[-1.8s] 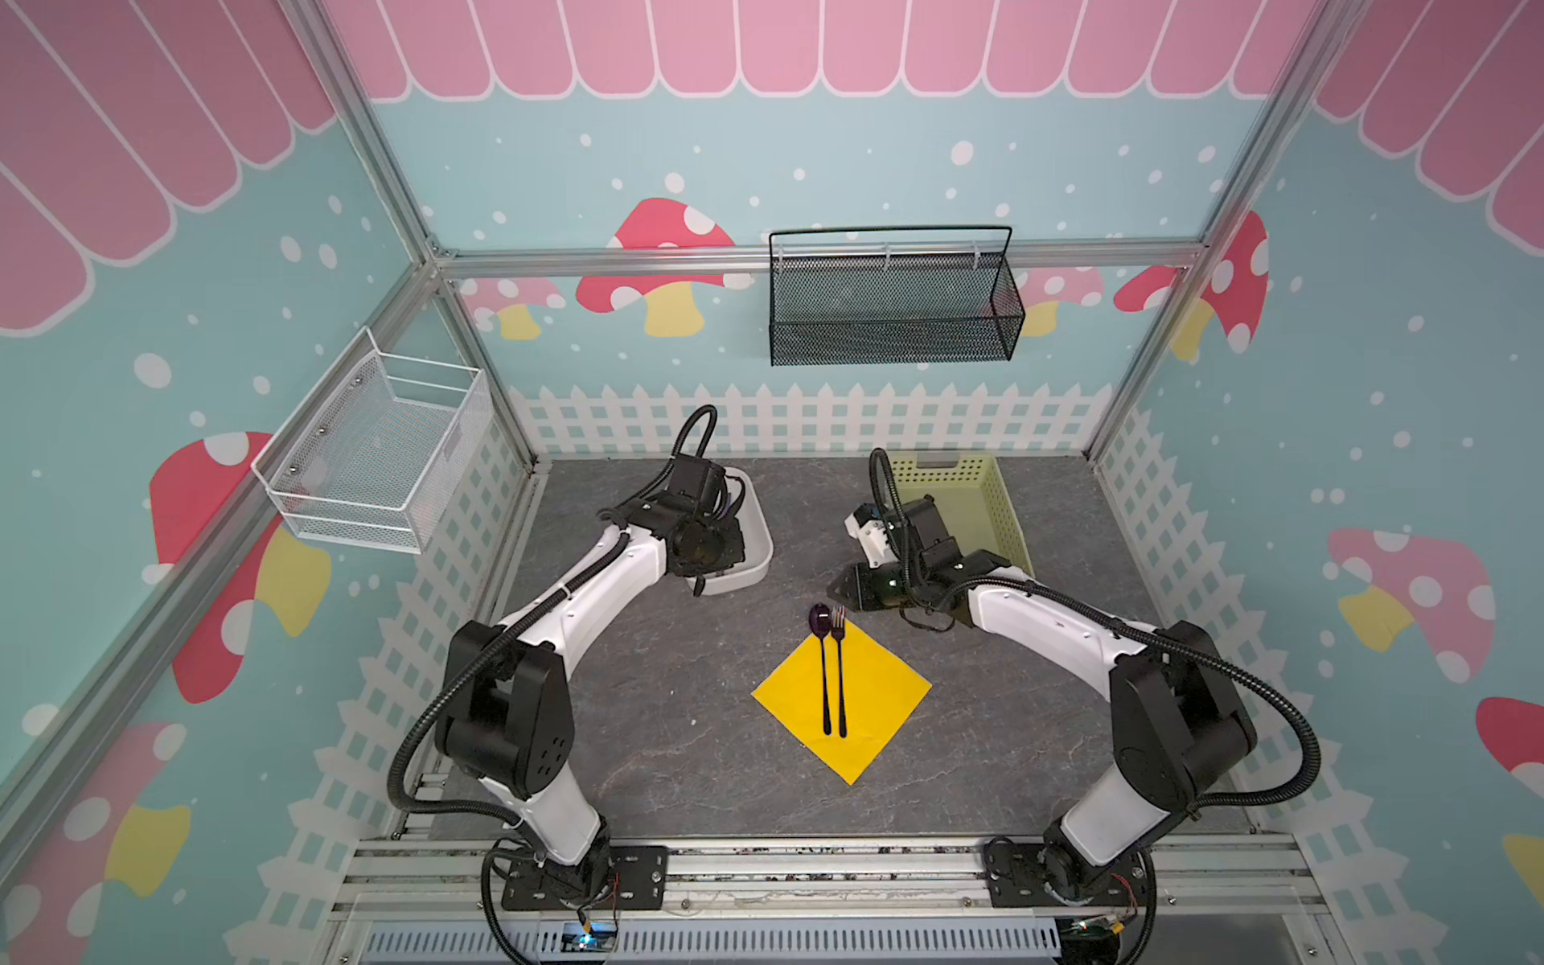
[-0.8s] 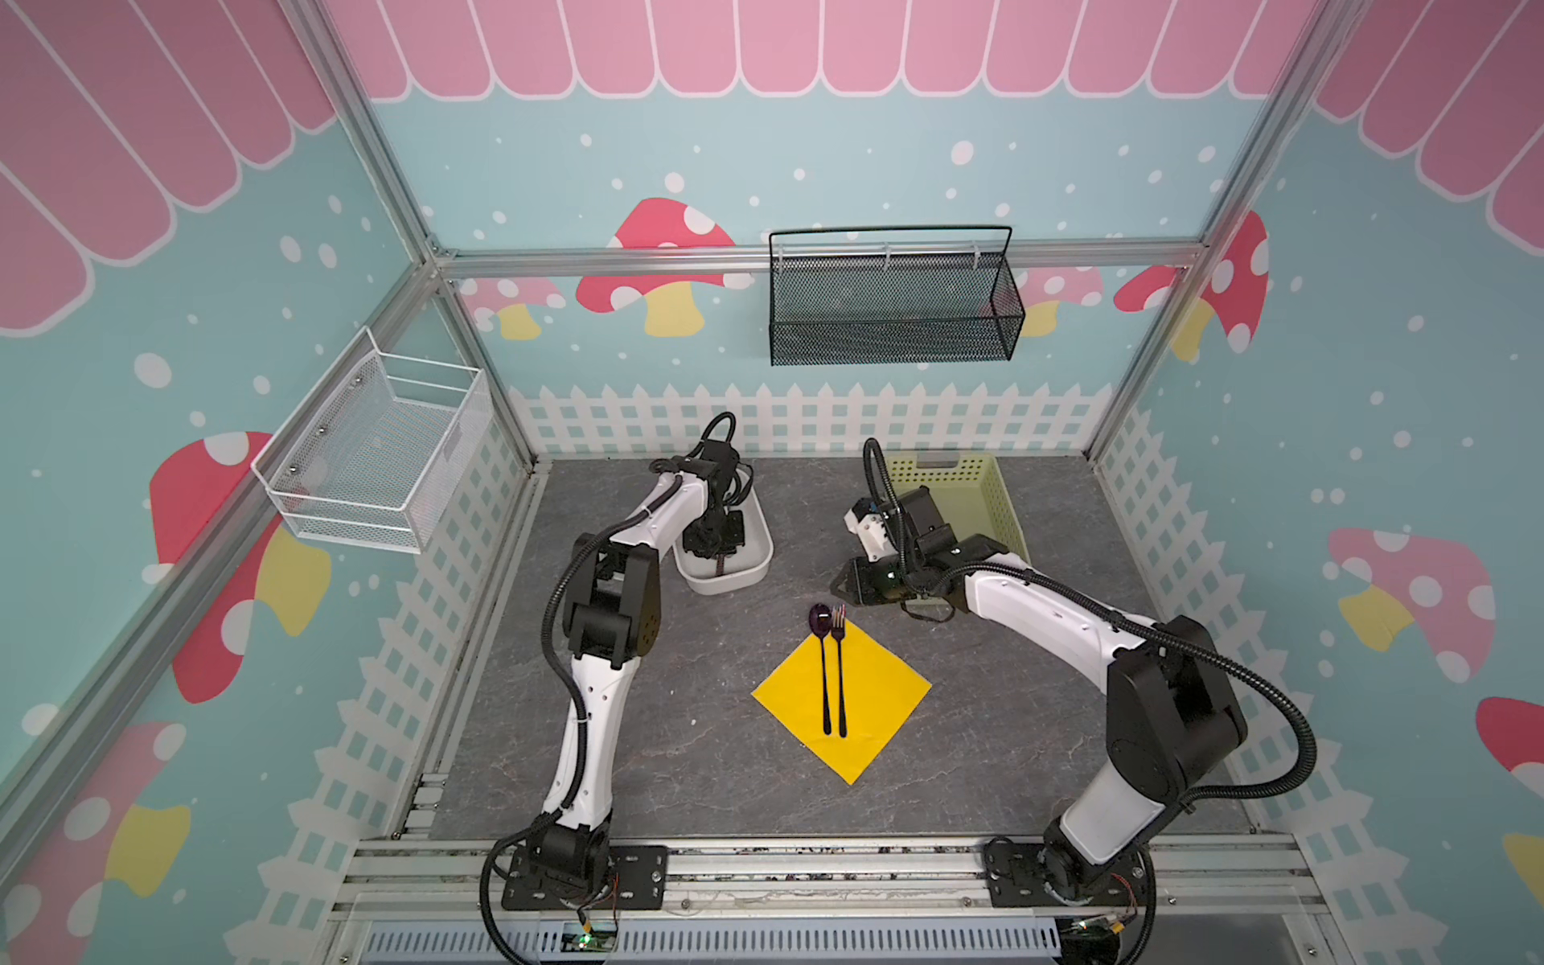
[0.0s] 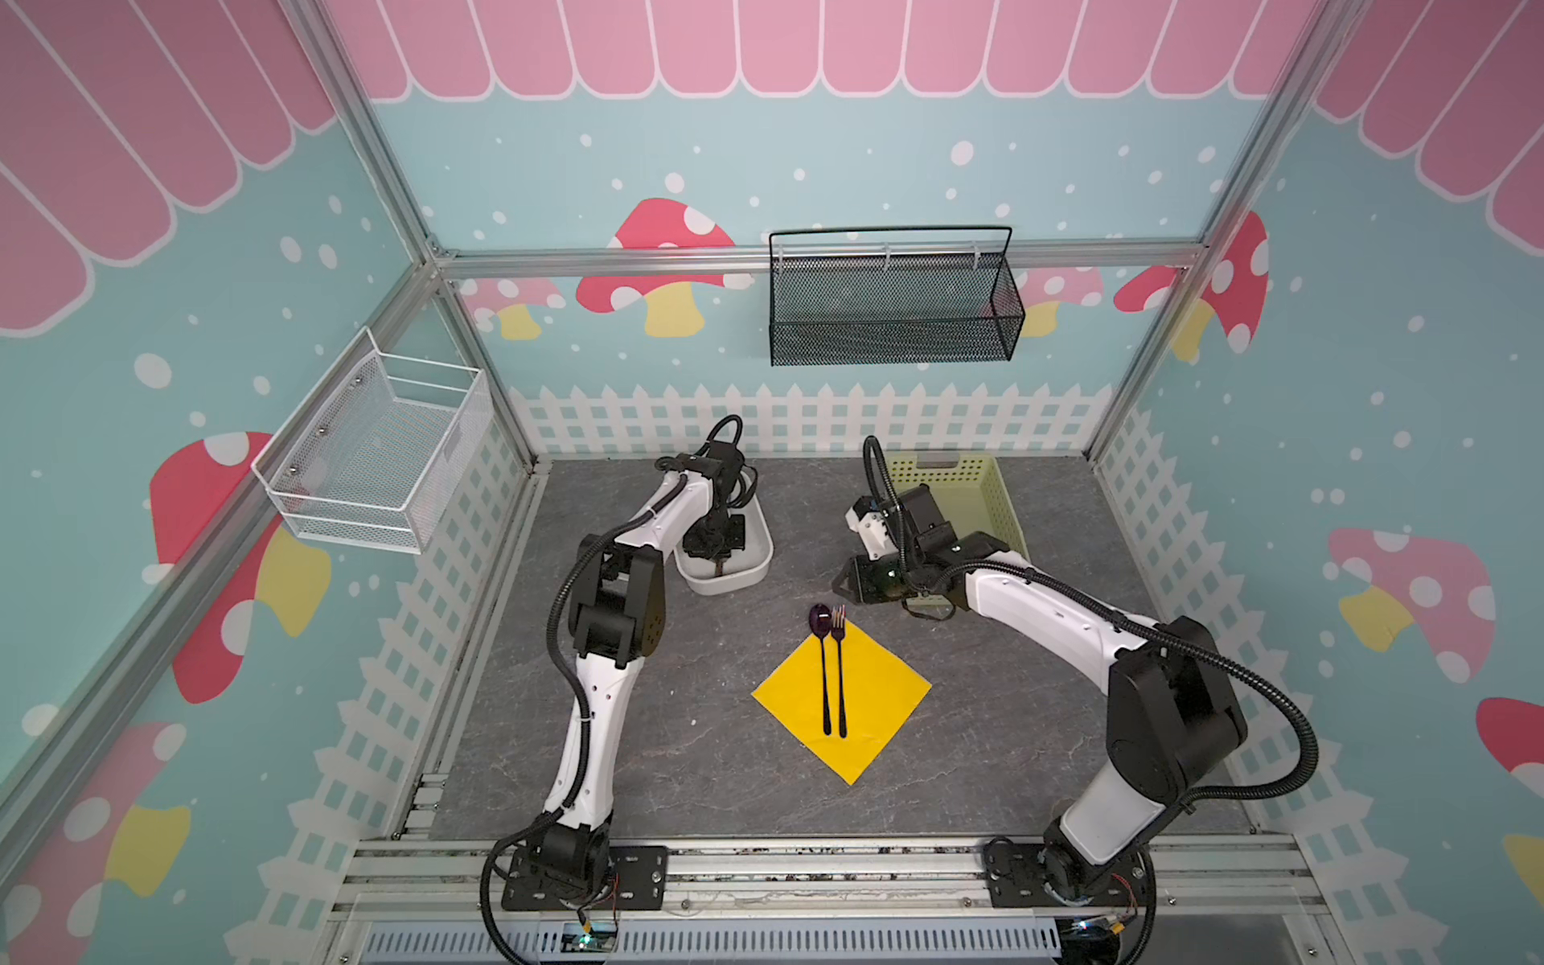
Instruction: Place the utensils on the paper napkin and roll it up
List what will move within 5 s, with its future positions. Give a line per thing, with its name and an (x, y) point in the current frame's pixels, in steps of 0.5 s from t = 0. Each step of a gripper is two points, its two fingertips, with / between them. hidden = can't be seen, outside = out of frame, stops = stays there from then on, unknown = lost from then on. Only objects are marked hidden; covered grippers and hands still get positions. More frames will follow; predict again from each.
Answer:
iridescent purple knife: (719, 536) (717, 526) (743, 538) (770, 550) (772, 548) (774, 552) (777, 552) (781, 556) (787, 561) (831, 576) (854, 618)
robot's left gripper: (718, 559)/(721, 559) (715, 543)/(717, 543) (726, 542)/(728, 542) (762, 571)/(765, 572) (766, 572)/(768, 572) (767, 577)/(770, 577) (768, 579)/(770, 579) (771, 581)/(773, 582) (772, 580)/(781, 580) (760, 551)/(771, 550) (791, 578)/(801, 578)
robot's right gripper: (836, 584)/(848, 585) (839, 575)/(853, 576) (816, 544)/(838, 549) (788, 551)/(802, 560) (779, 559)/(790, 570) (778, 555)/(788, 566) (774, 555)/(781, 567) (772, 557)/(775, 563) (779, 559)/(779, 560) (829, 568)/(830, 568) (847, 620)/(848, 620)

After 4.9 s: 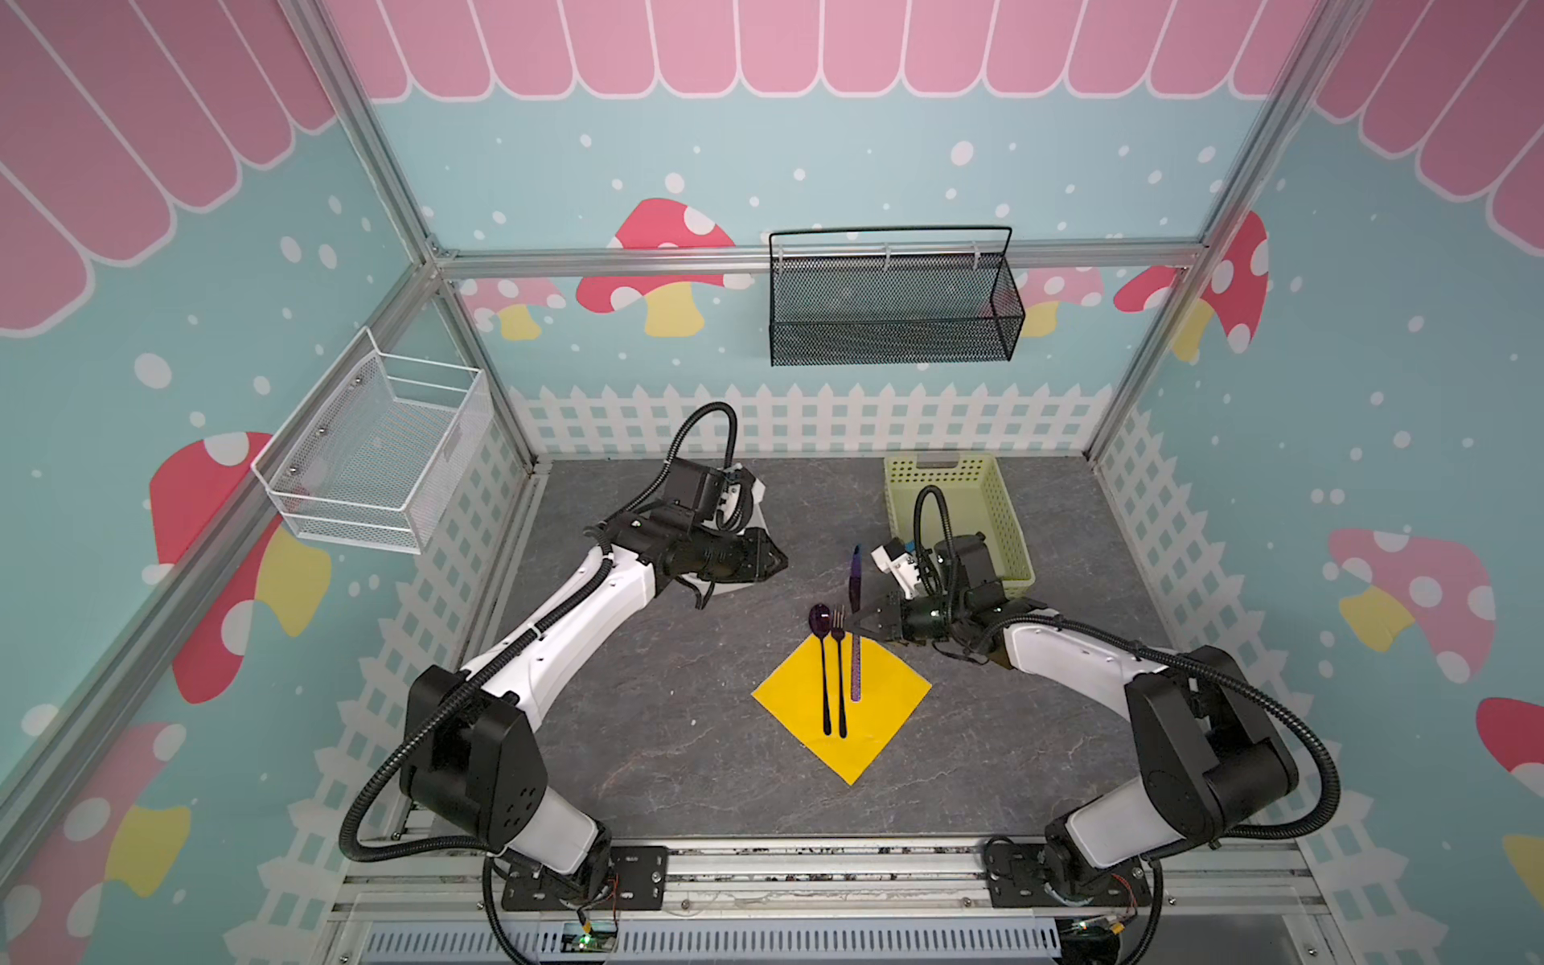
iridescent purple knife: (854, 622) (858, 588) (861, 569) (863, 561) (863, 555) (853, 546) (846, 541) (846, 544) (845, 546) (849, 551) (859, 576)
robot's left gripper: (776, 565)/(787, 564) (831, 612)/(842, 615) (864, 619)/(869, 624) (868, 623)/(870, 627) (866, 635)/(867, 637) (855, 600)/(855, 601) (848, 607)/(848, 607) (844, 606)/(845, 606) (843, 608)/(843, 608) (840, 608)/(845, 610) (814, 588)/(824, 590)
robot's right gripper: (847, 623)/(848, 623) (849, 586)/(849, 586) (849, 575)/(849, 575) (850, 570)/(850, 570) (852, 564)/(852, 564) (849, 557)/(862, 564) (835, 563)/(852, 570) (833, 570)/(840, 573) (831, 571)/(837, 574) (835, 574)/(839, 576) (853, 594)/(858, 596)

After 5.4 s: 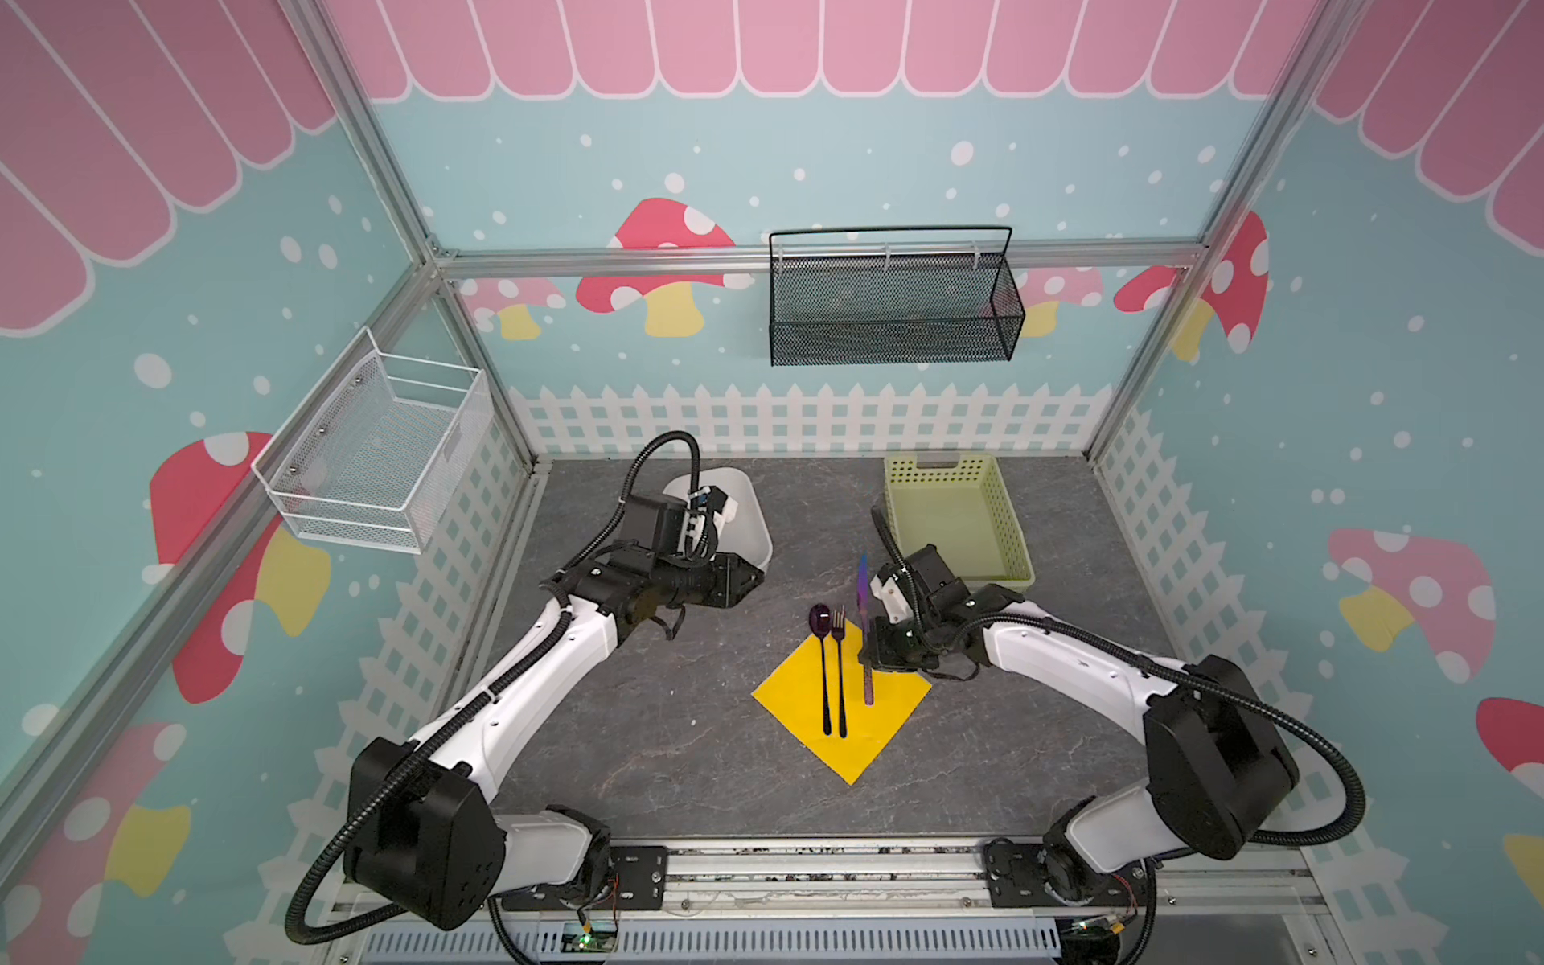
iridescent purple knife: (866, 627) (861, 648) (857, 657) stops
robot's left gripper: (751, 576)/(761, 577) (724, 581)/(735, 582) stops

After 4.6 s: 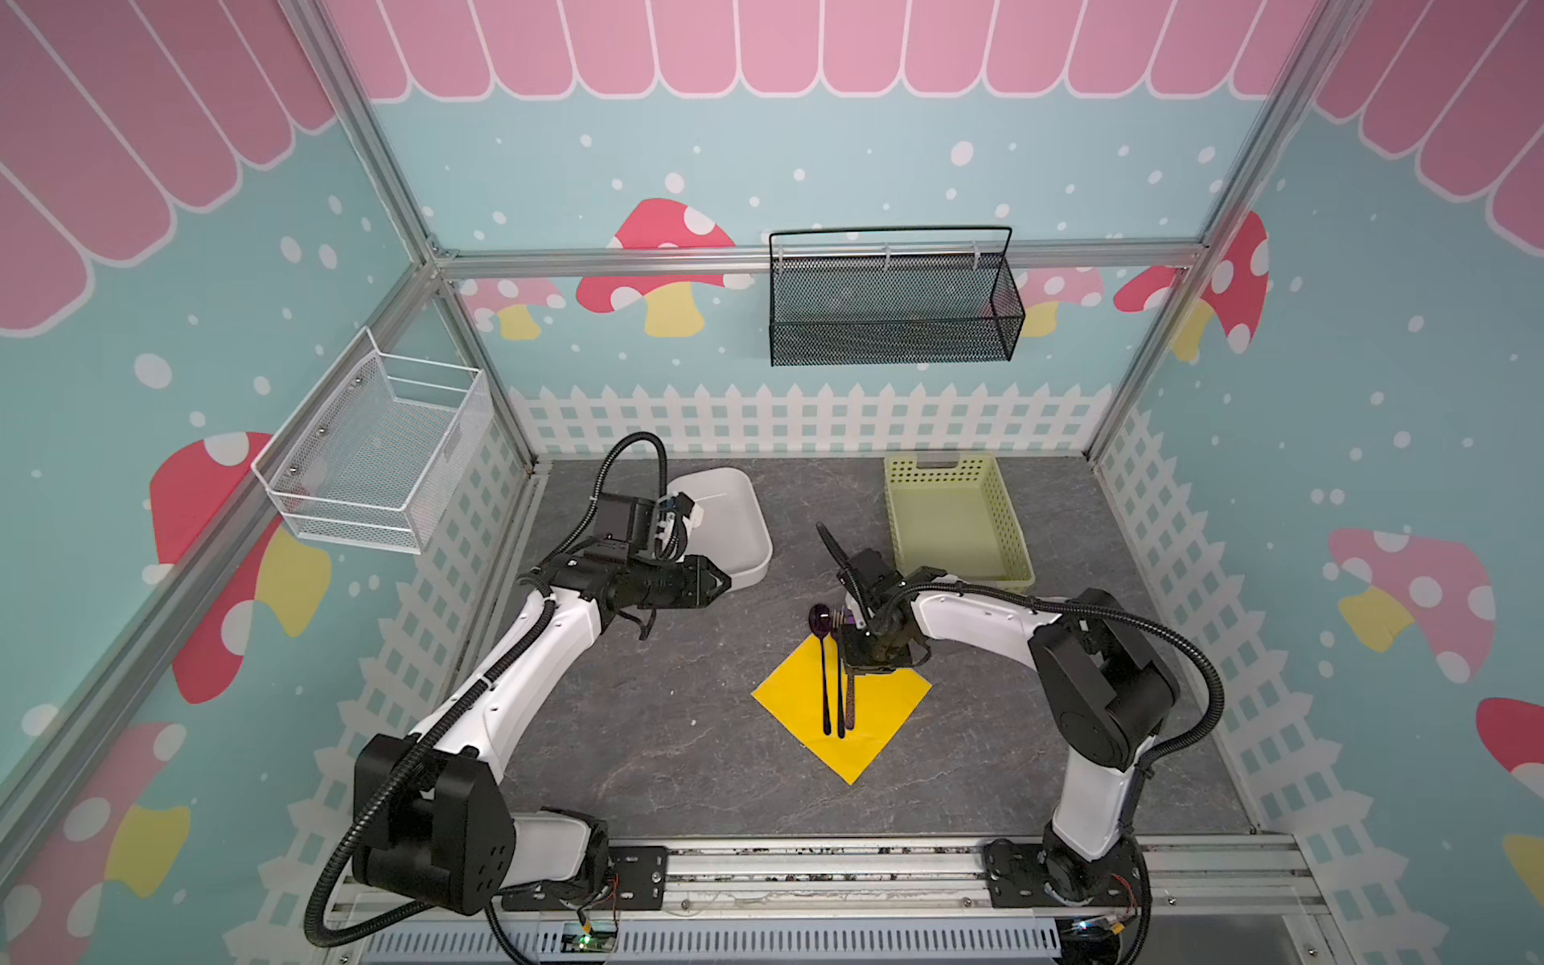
robot's left gripper: (716, 583)/(728, 583) (716, 584)/(728, 584) (716, 586)/(728, 585) (716, 586)/(728, 586) (716, 587)/(728, 586) (707, 586)/(720, 585) (700, 586)/(713, 586) (719, 606)/(731, 604) (746, 627)/(758, 625) stops
robot's right gripper: (846, 667)/(857, 669) (848, 668)/(856, 669) (847, 668)/(855, 669) (846, 669)/(853, 670) (839, 653)/(856, 652) (834, 739)/(847, 708) (840, 800)/(841, 753) (840, 787)/(843, 742) (835, 774)/(837, 753) (836, 802)/(836, 769) (840, 788)/(840, 769)

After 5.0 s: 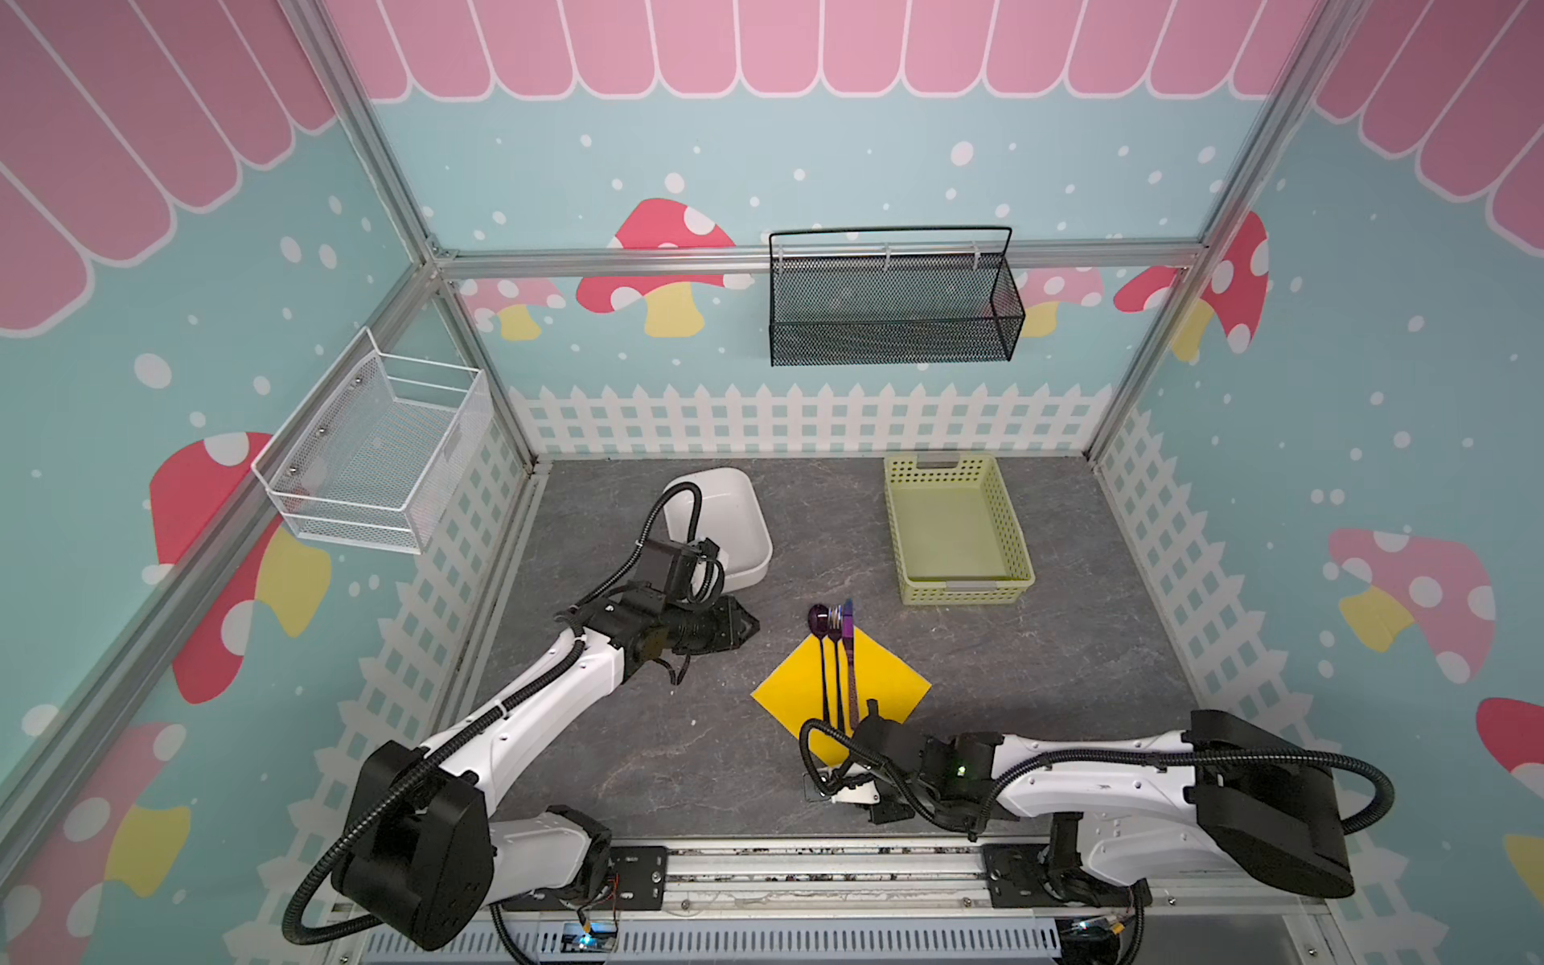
robot's left gripper: (746, 628)/(757, 626) (759, 641)/(771, 640) (779, 693)/(784, 693) (804, 729)/(808, 728) (832, 741)/(835, 740) (833, 726)/(837, 726) (816, 710)/(820, 710) (814, 707)/(819, 707) (816, 724)/(821, 724) (828, 752)/(832, 753) (838, 738)/(842, 738)
robot's right gripper: (840, 788)/(840, 769) (839, 775)/(839, 775) (841, 744)/(841, 744) (837, 708)/(837, 708) (840, 677)/(853, 661) (852, 696)/(862, 690) (862, 804)/(862, 804) (849, 783)/(850, 783) (844, 755)/(846, 754) (850, 730)/(852, 729) (856, 722)/(858, 721)

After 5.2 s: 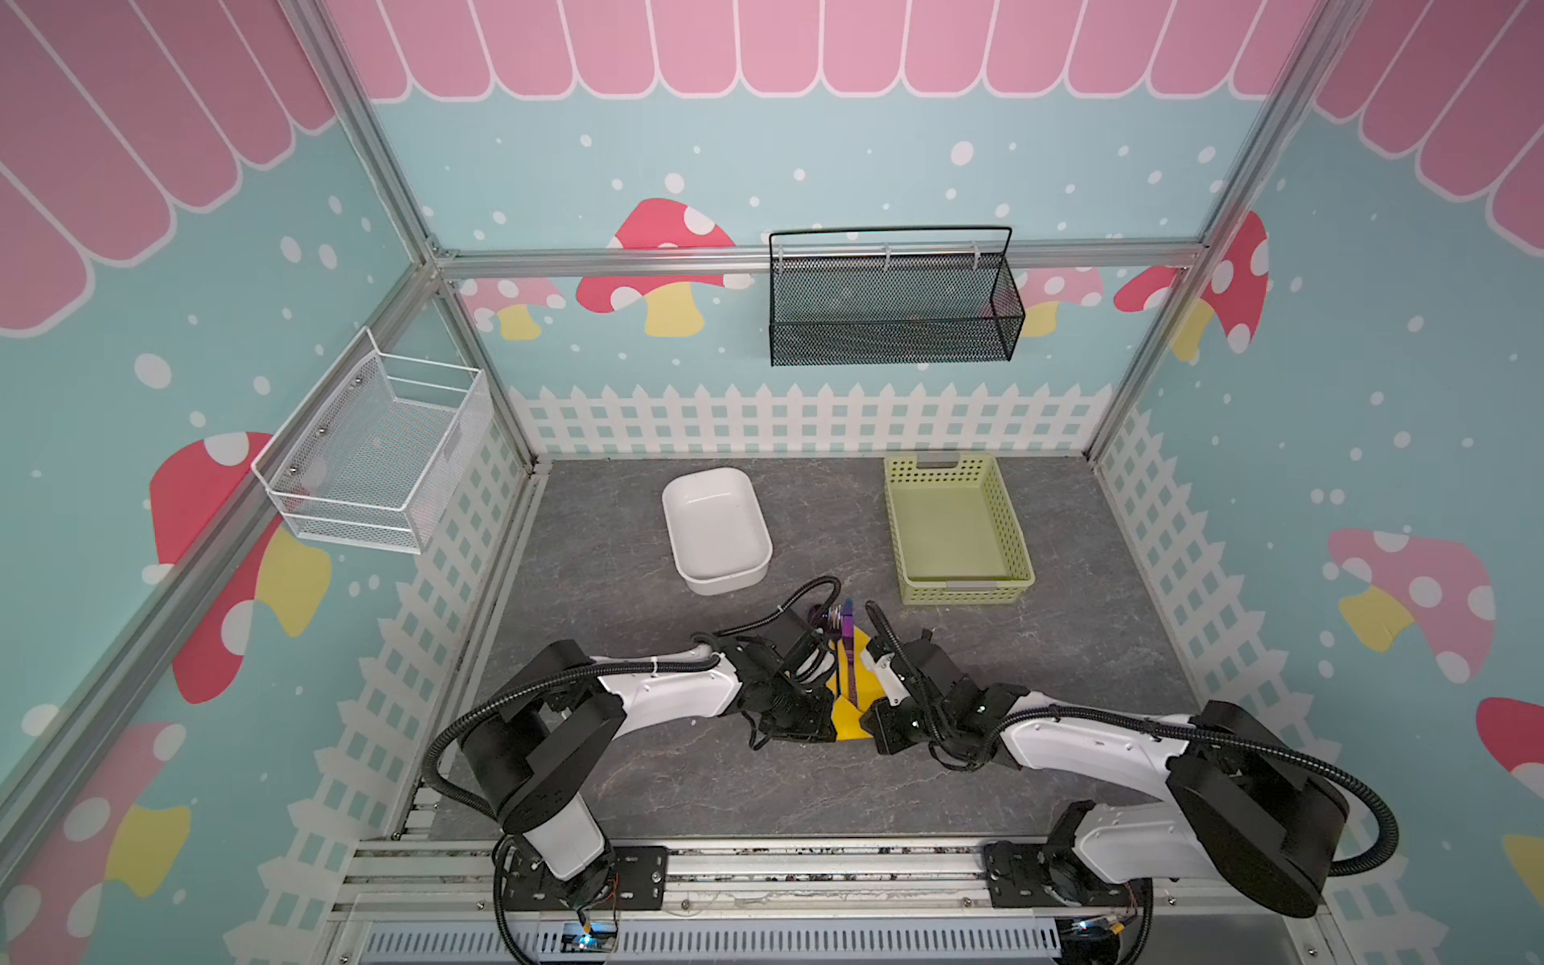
robot's left gripper: (830, 738)/(834, 738) (823, 739)/(826, 739) (821, 738)/(824, 738) (819, 730)/(819, 730) (816, 730)/(816, 730) (814, 729)/(814, 729) (813, 729)/(813, 729) (807, 729)/(807, 729) (789, 730)/(789, 730) (819, 712)/(819, 712) (811, 735)/(811, 736)

